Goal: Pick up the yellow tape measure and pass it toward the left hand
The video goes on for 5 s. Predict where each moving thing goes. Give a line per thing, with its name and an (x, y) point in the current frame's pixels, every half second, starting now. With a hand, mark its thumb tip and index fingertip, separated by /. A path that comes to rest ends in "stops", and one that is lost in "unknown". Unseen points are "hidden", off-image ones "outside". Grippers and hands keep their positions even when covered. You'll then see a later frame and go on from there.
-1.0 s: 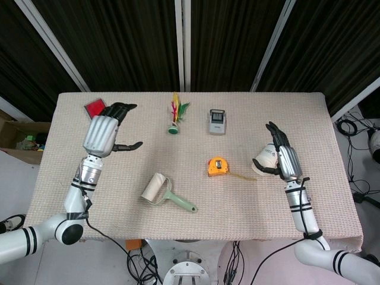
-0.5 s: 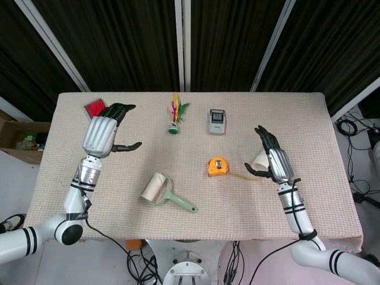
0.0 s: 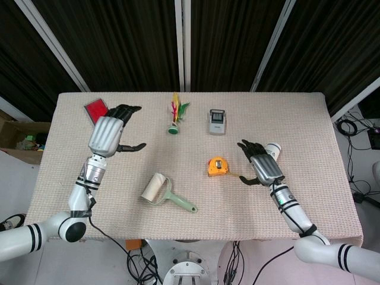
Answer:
yellow tape measure: (218, 167) (218, 167) (218, 167) (218, 167) (217, 167) (215, 162) (208, 147) (193, 136) (181, 134) stops
left robot hand: (146, 144)/(141, 107) (147, 146)/(143, 110) (148, 147)/(144, 111) (147, 147)/(143, 112) (146, 147)/(143, 112) (146, 147)/(142, 112) (149, 145)/(145, 109) (157, 141)/(157, 107) (168, 137)/(171, 116) (173, 134)/(175, 124) (174, 132)/(176, 124)
right robot hand: (240, 176)/(237, 144) (220, 180)/(211, 150) (217, 180)/(208, 151) (216, 177)/(208, 154) (215, 176)/(210, 158) (212, 170)/(209, 153) (204, 154)/(205, 136) (187, 142)/(192, 124) (176, 140)/(181, 122) (174, 140)/(178, 122) (173, 141)/(178, 123)

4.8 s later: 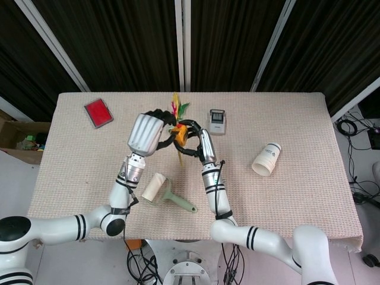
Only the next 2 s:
left robot hand: (175, 134)/(176, 125) (173, 129)/(175, 123) (171, 128)/(171, 123) (167, 125)/(166, 121) (157, 117)/(157, 113)

